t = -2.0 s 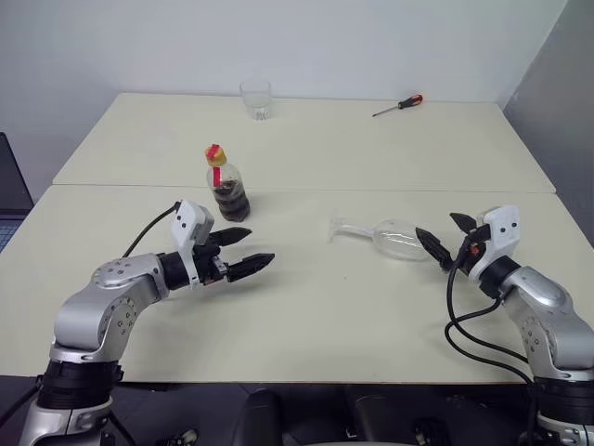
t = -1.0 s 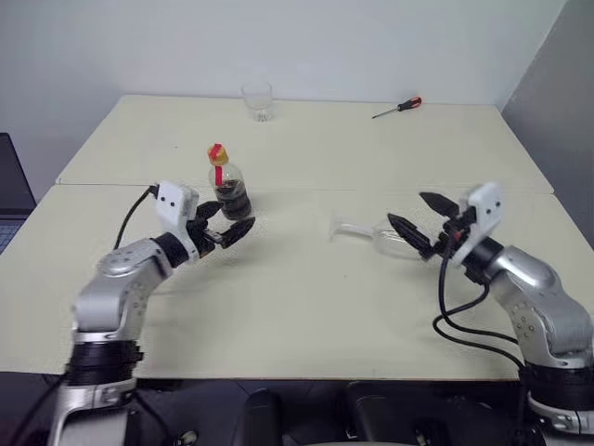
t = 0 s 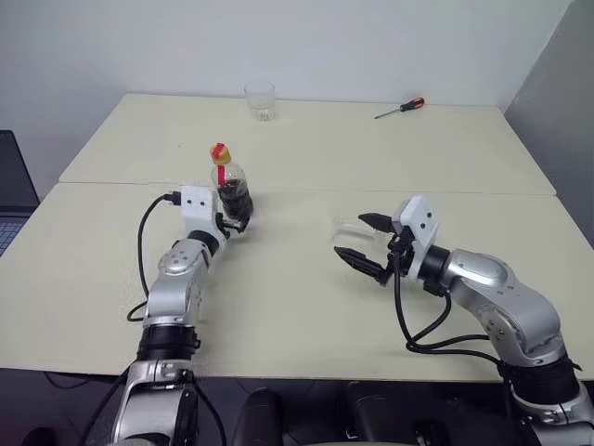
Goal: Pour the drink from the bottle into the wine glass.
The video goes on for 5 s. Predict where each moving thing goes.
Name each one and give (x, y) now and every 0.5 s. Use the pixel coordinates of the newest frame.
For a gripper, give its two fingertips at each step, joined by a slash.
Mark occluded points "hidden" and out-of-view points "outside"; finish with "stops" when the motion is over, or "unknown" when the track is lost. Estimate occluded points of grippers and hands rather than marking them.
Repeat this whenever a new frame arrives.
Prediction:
clear bottle of dark drink: (231, 187) (231, 187) (234, 188) (278, 200) (315, 210) (316, 212) (317, 211) (318, 211) (317, 211) (313, 210) (316, 215)
yellow bottle cap: (220, 153) (220, 153) (224, 154) (273, 167) (315, 178) (317, 180) (319, 179) (321, 178) (319, 178) (314, 179) (314, 186)
left gripper: (213, 200)/(251, 204) (213, 188)/(253, 190) (223, 188)/(250, 189) (267, 199)/(293, 204) (304, 209)/(330, 217) (306, 210)/(331, 218) (307, 210)/(332, 218) (308, 209)/(333, 217) (306, 209)/(330, 217) (302, 208)/(326, 217) (305, 212)/(329, 222)
right gripper: (333, 247)/(357, 216) (330, 248)/(355, 217) (332, 247)/(356, 216) (324, 211)/(353, 185) (311, 182)/(343, 161) (300, 187)/(332, 169) (302, 182)/(329, 168) (304, 177)/(323, 165) (302, 179)/(316, 168) (299, 183)/(306, 170) (302, 195)/(305, 171)

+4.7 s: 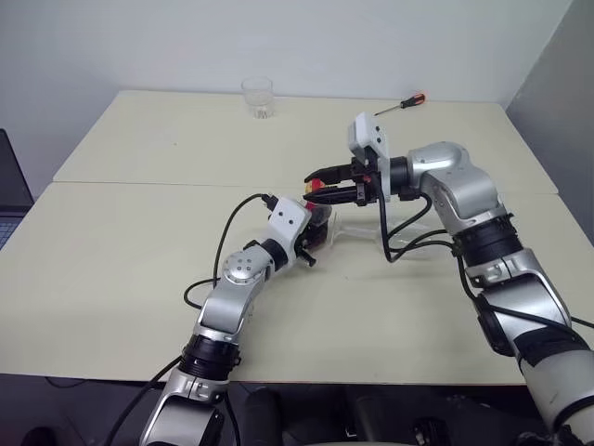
yellow bottle cap: (315, 188) (314, 185) (314, 186) (316, 189) (317, 188) (317, 185) (318, 184) (320, 184) (323, 183) stops
right gripper: (303, 197)/(304, 180) (301, 194)/(305, 165) (306, 173)/(313, 135) (312, 148)/(330, 113) (304, 162)/(337, 136) (301, 180)/(338, 158) (306, 188)/(335, 170) (309, 189)/(324, 175) (318, 189)/(328, 165) (326, 189)/(332, 156) (337, 177)/(341, 136)

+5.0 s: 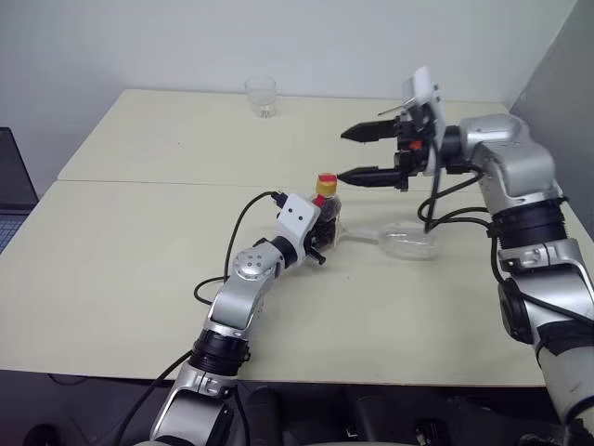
yellow bottle cap: (327, 183) (327, 180) (328, 177) (328, 176) (328, 176) (332, 176) (338, 176) (337, 177) (330, 177) stops
right gripper: (337, 177)/(341, 136) (316, 170)/(339, 138) (296, 163)/(338, 141) (292, 164)/(336, 146) (298, 166)/(340, 153) (306, 168)/(347, 157) (315, 171)/(357, 158) (325, 176)/(364, 161) (346, 182)/(383, 167) (318, 175)/(354, 156) (306, 171)/(343, 152)

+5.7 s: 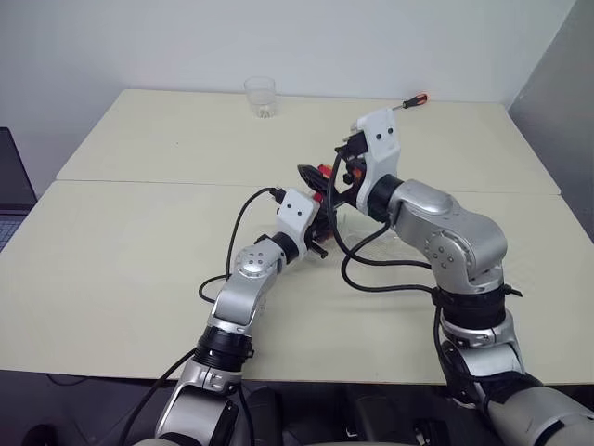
clear bottle of dark drink: (324, 207) (325, 207) (326, 207) (315, 200) (302, 192) (251, 190) (236, 189) (221, 188) (214, 189) stops
yellow bottle cap: (326, 174) (327, 173) (329, 173) (294, 166) (252, 162) (216, 160) stops
left gripper: (311, 204)/(336, 214) (312, 204)/(337, 214) (313, 204)/(338, 214) (302, 198)/(328, 206) (289, 191)/(315, 197) (237, 191)/(264, 195) (223, 190)/(252, 193) (210, 189)/(240, 190) (196, 190)/(235, 192) (192, 197)/(233, 201) (195, 212)/(236, 218)
right gripper: (298, 166)/(338, 149) (299, 166)/(339, 150) (301, 165)/(340, 150) (316, 155)/(349, 142) (332, 147)/(357, 135) (382, 120)/(411, 110) (381, 131)/(413, 119) (379, 142)/(414, 129) (375, 151)/(412, 136) (372, 153)/(409, 138) (370, 160)/(406, 146)

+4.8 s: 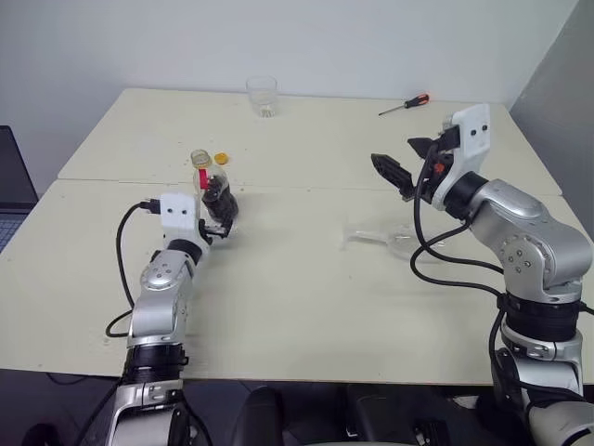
clear wine glass: (394, 242) (394, 242) (394, 242) (392, 241) (390, 240) (390, 240) (390, 238) (391, 232) (390, 185) (347, 170) (318, 174)
left gripper: (189, 202)/(231, 206) (217, 221)/(255, 231) (251, 220)/(283, 238) (266, 218)/(294, 242) (274, 217)/(300, 243) (276, 217)/(302, 243) (275, 220)/(301, 246) (275, 220)/(301, 246) (272, 217)/(299, 242) (267, 219)/(297, 242) (263, 220)/(294, 241)
right gripper: (371, 154)/(407, 139) (370, 175)/(403, 162) (364, 200)/(377, 206) (373, 211)/(382, 236) (374, 216)/(383, 250) (360, 214)/(369, 246) (359, 214)/(365, 242) (369, 222)/(372, 233) (372, 190)/(371, 200) (337, 183)/(340, 186) (313, 191)/(319, 188)

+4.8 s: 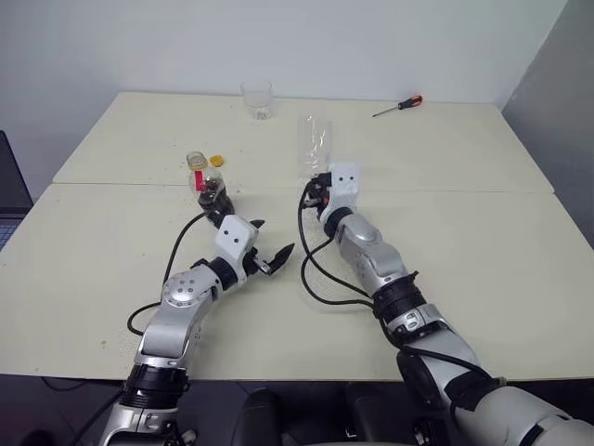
clear wine glass: (316, 167) (322, 184) (342, 194) (343, 209) (334, 204) (325, 200) stops
left gripper: (265, 221)/(295, 242) (262, 218)/(292, 240) (264, 216)/(293, 238) (263, 216)/(292, 238) (250, 218)/(283, 237) (236, 219)/(273, 236) (229, 219)/(268, 233) (217, 227)/(258, 238) (199, 232)/(238, 238) (189, 214)/(229, 218) (188, 202)/(229, 206)
right gripper: (310, 184)/(316, 182) (316, 201)/(324, 198) (333, 212)/(342, 210) (332, 225)/(340, 222) (323, 223)/(334, 219) (314, 220)/(327, 215) (311, 224)/(340, 208) (346, 226)/(374, 204) (381, 217)/(407, 187) (375, 196)/(401, 160) (375, 191)/(402, 155)

